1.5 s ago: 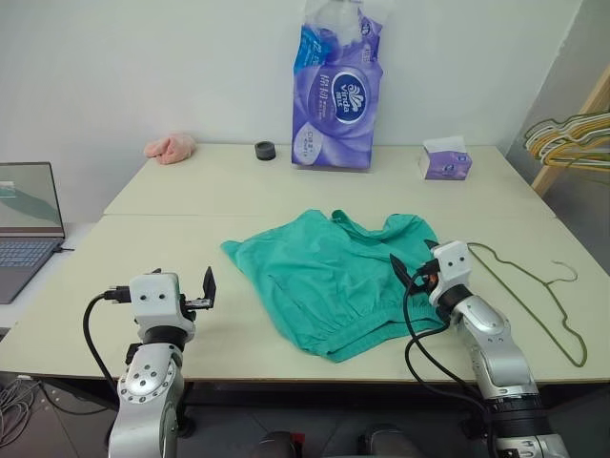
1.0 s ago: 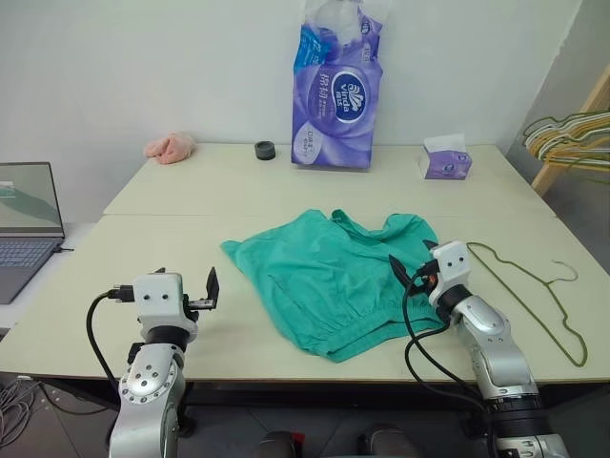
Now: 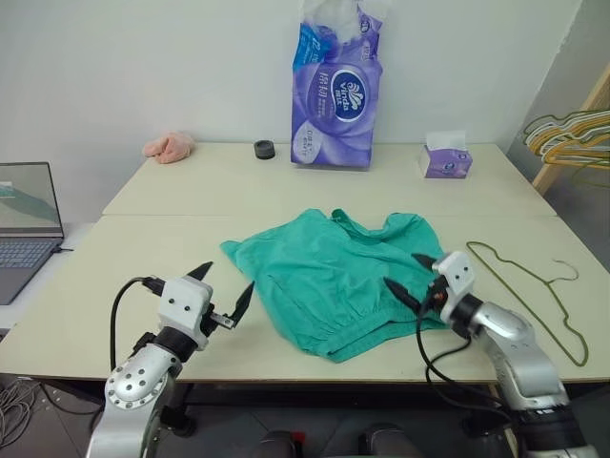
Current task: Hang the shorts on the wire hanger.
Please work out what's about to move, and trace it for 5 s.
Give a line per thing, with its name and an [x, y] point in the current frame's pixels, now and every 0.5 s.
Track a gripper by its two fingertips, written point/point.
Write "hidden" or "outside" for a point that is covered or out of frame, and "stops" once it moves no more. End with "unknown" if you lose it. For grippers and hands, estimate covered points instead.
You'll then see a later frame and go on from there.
green shorts: [335, 280] [332, 278] [329, 277] [319, 273] [314, 263] [326, 239] [326, 239] [319, 238] [319, 236] [320, 232] [322, 231]
olive green wire hanger: [534, 294] [524, 287] [514, 281] [510, 278] [506, 276] [508, 275] [503, 273] [494, 269] stops
left gripper: [213, 261]/[254, 281] [236, 279]/[266, 309] [259, 297]/[278, 338] [262, 297]/[282, 338] [264, 294]/[286, 335] [262, 292]/[287, 331] [259, 294]/[282, 331] [238, 289]/[262, 323] [231, 281]/[256, 314] [236, 268]/[260, 302] [233, 245]/[254, 281]
right gripper: [383, 278]/[412, 254] [410, 299]/[435, 278] [437, 321]/[457, 302] [412, 305]/[427, 293] [399, 273]/[403, 269] [397, 208]/[400, 203] [412, 267]/[414, 230] [383, 306]/[382, 263] [348, 300]/[348, 271] [341, 282]/[340, 277] [343, 281]/[341, 276]

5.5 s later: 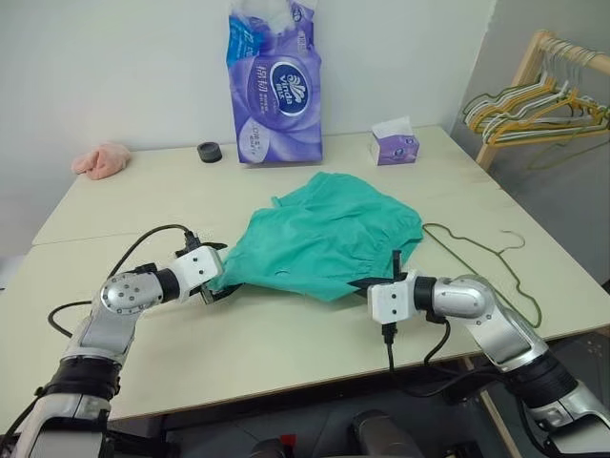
green shorts: [322, 238] [330, 248] [324, 184] [264, 138] [302, 253] [316, 296] [317, 301] [319, 302] [319, 303] [311, 307] [310, 308]
olive green wire hanger: [488, 266] [484, 263] [474, 258] [465, 260] [481, 267] [489, 271] [492, 272] [493, 272] [492, 272] [482, 267] [478, 269]
left gripper: [229, 246]/[245, 281] [240, 281]/[240, 285] [232, 154]/[233, 159] [228, 210]/[229, 215] [218, 319]/[218, 323] [228, 382]/[229, 387] [231, 388]/[232, 396] [249, 345]/[254, 361] [284, 265]/[294, 293] [304, 267]/[309, 297] [308, 263]/[312, 294]
right gripper: [350, 288]/[347, 283] [369, 305]/[367, 299] [347, 143]/[347, 137] [350, 150]/[350, 145] [362, 275]/[360, 272] [395, 330]/[393, 327] [401, 353]/[390, 334] [418, 326]/[410, 288] [439, 238]/[463, 215] [481, 265]/[496, 256] [492, 271]/[496, 266]

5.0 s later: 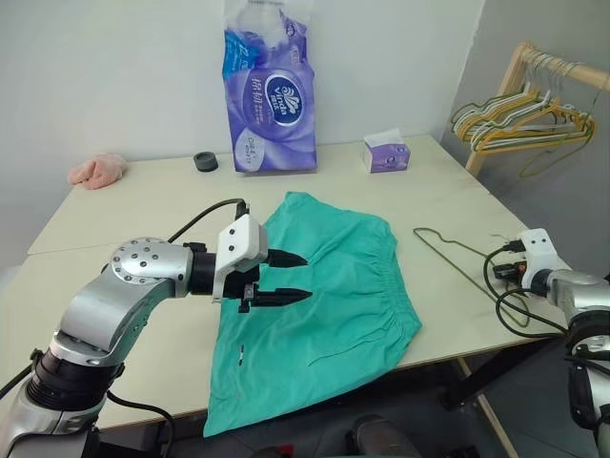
olive green wire hanger: [478, 269] [464, 236] [399, 217] [330, 234] [313, 230] [311, 236] [310, 242] [318, 254] [322, 259] [325, 261] [348, 258]
left gripper: [308, 262]/[313, 294] [261, 219]/[281, 255] [244, 208]/[267, 237] [264, 249]/[279, 278] [271, 270]/[283, 296] [271, 275]/[277, 290] [267, 278]/[269, 285] [267, 282]/[268, 287] [268, 284]/[269, 289] [264, 268]/[269, 279] [253, 249]/[264, 269]
right gripper: [493, 271]/[496, 267] [478, 231]/[481, 228] [413, 200]/[414, 197] [343, 214]/[343, 210] [329, 209]/[329, 204] [347, 228]/[349, 207] [368, 251]/[372, 210] [367, 279]/[369, 235] [359, 284]/[359, 260] [363, 282]/[364, 277] [384, 292]/[385, 287]

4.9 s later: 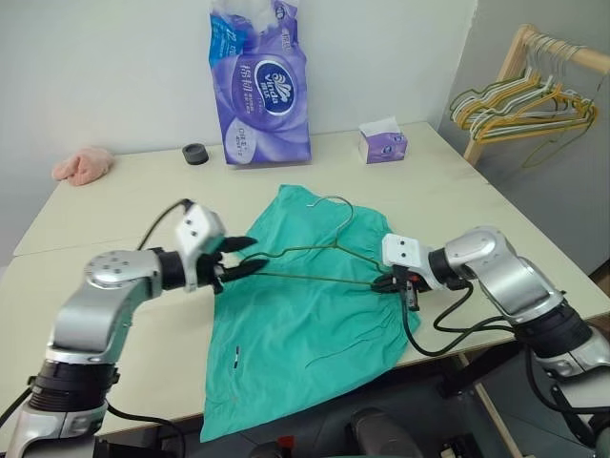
green shorts: [307, 308] [308, 307] [302, 310] [299, 311] [299, 311] [292, 310] [289, 302] [285, 292] [277, 298] [272, 304] [271, 307]
olive green wire hanger: [329, 260] [401, 254] [448, 270] [444, 276] [419, 269] [392, 257] [375, 239] [357, 212] [331, 220] [311, 241] [305, 249]
left gripper: [258, 240]/[270, 260] [240, 271]/[247, 293] [247, 281]/[253, 304] [242, 278]/[249, 300] [239, 271]/[246, 293] [239, 271]/[247, 292] [241, 260]/[251, 279] [231, 229]/[246, 247] [214, 172]/[239, 207] [241, 198]/[252, 242] [251, 229]/[258, 262]
right gripper: [370, 287]/[371, 282] [424, 305]/[425, 301] [456, 329]/[457, 325] [450, 338]/[451, 334] [426, 328]/[428, 325] [394, 308]/[395, 304] [376, 289]/[376, 285] [361, 265]/[362, 261] [352, 268]/[354, 264] [345, 273]/[347, 269] [345, 275]/[346, 271]

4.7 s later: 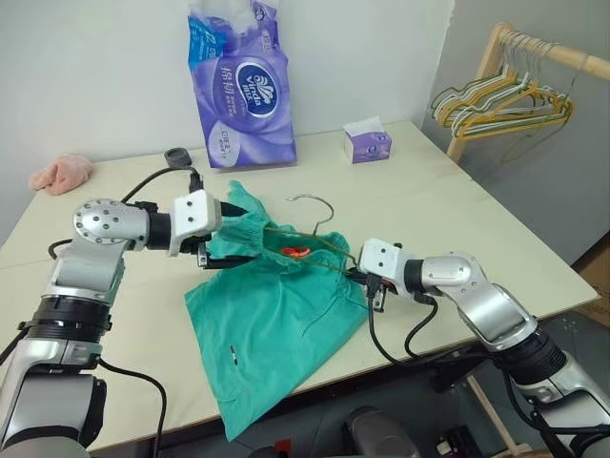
green shorts: [272, 305] [271, 308] [270, 311] [268, 310] [267, 309] [270, 309] [288, 311] [301, 317] [302, 320] stops
olive green wire hanger: [306, 246] [304, 251] [302, 256] [296, 244] [291, 232] [289, 229] [286, 221] [285, 232] [281, 243] [284, 245] [284, 252]
left gripper: [249, 212]/[257, 258] [253, 241]/[258, 266] [256, 270]/[258, 274] [253, 264]/[255, 268] [249, 258]/[250, 262] [247, 256]/[249, 260] [247, 256]/[249, 260] [241, 269]/[243, 273] [235, 276]/[237, 280] [237, 278]/[239, 282] [233, 279]/[234, 283]
right gripper: [343, 275]/[345, 271] [346, 275]/[347, 271] [349, 275]/[350, 271] [340, 287]/[352, 265] [332, 292]/[352, 266] [342, 281]/[347, 275] [365, 263]/[367, 260] [374, 264]/[376, 260] [374, 269]/[376, 265] [374, 274]/[376, 270] [372, 277]/[374, 273]

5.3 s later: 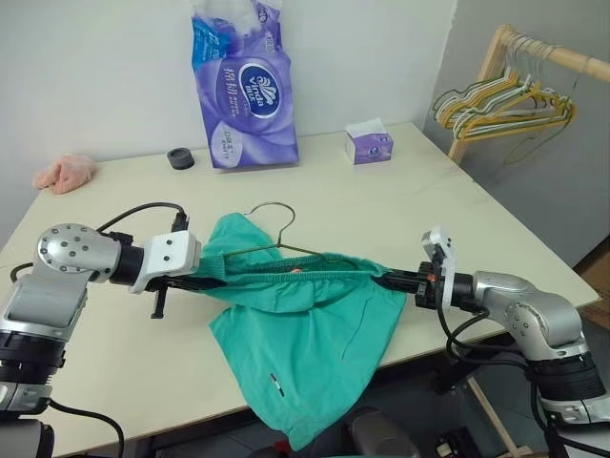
green shorts: [304, 323] [303, 323] [305, 325] [307, 327] [308, 328] [309, 325] [317, 324] [327, 324] [330, 326] [338, 326] [338, 323]
olive green wire hanger: [280, 260] [292, 268] [300, 270] [304, 272] [307, 275] [308, 271] [317, 269] [328, 267] [331, 270] [333, 274] [335, 269]
left gripper: [226, 281]/[227, 284] [238, 288]/[239, 292] [247, 290]/[248, 295] [253, 292]/[254, 296] [254, 294]/[255, 299] [244, 259]/[258, 284] [244, 247]/[258, 277] [248, 242]/[257, 272] [243, 245]/[253, 281] [247, 251]/[258, 289] [247, 260]/[254, 298]
right gripper: [371, 279]/[372, 275] [350, 273]/[351, 269] [357, 296]/[362, 260] [349, 306]/[361, 266] [342, 295]/[349, 275] [343, 291]/[345, 284] [353, 290]/[355, 285] [365, 289]/[366, 285] [368, 291]/[370, 287] [373, 294]/[375, 289] [374, 289]/[376, 284]

